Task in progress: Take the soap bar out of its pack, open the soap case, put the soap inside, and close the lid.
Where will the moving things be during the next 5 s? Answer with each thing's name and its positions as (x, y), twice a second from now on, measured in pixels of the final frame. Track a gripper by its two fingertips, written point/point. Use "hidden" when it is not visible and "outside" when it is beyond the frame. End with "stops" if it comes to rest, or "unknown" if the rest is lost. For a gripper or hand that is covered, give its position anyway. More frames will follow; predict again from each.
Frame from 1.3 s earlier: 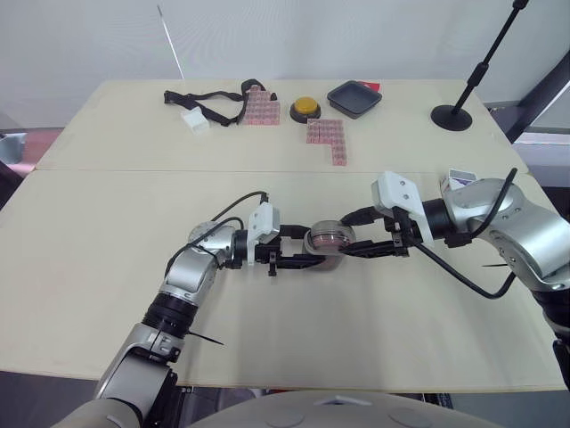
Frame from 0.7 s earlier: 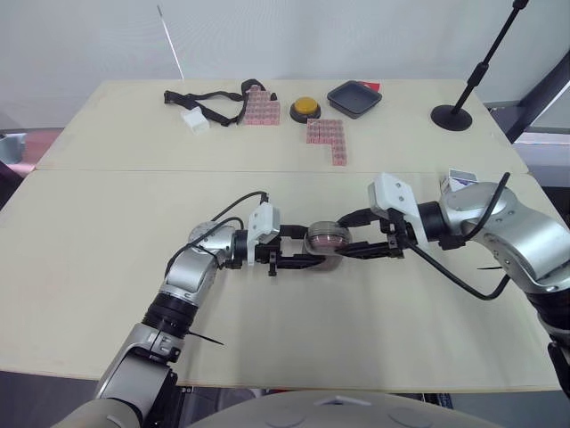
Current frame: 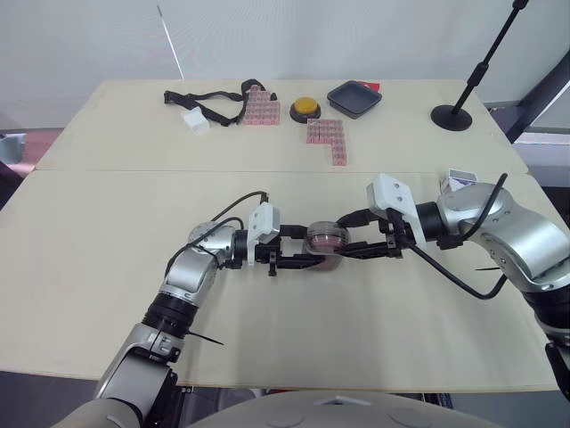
translucent gray soap case: (325, 252) (325, 252) (325, 252) (325, 252) (325, 252) (325, 252) (325, 252) (323, 253) (321, 256) (318, 259) (314, 259)
clear domed soap case lid: (328, 236) (327, 236) (327, 236) (327, 237) (327, 237) (328, 237) (328, 238) (326, 240) (322, 233) (319, 226) (318, 230)
pink soap bar: (326, 250) (326, 250) (326, 250) (326, 250) (326, 250) (326, 250) (326, 250) (324, 251) (321, 255) (317, 259) (313, 259)
left gripper: (326, 259)/(323, 232) (326, 259)/(323, 232) (326, 259)/(323, 232) (326, 259)/(323, 232) (326, 259)/(323, 232) (326, 259)/(323, 232) (326, 259)/(323, 233) (324, 260)/(322, 234) (322, 254)/(318, 241) (321, 247)/(315, 249) (306, 246)/(298, 231)
right gripper: (333, 251)/(336, 222) (333, 251)/(335, 222) (340, 262)/(340, 223) (338, 257)/(337, 224) (330, 242)/(330, 225) (323, 230)/(323, 227) (324, 230)/(324, 227) (322, 232)/(322, 229) (342, 252)/(343, 228) (362, 273)/(364, 227) (362, 273)/(364, 228)

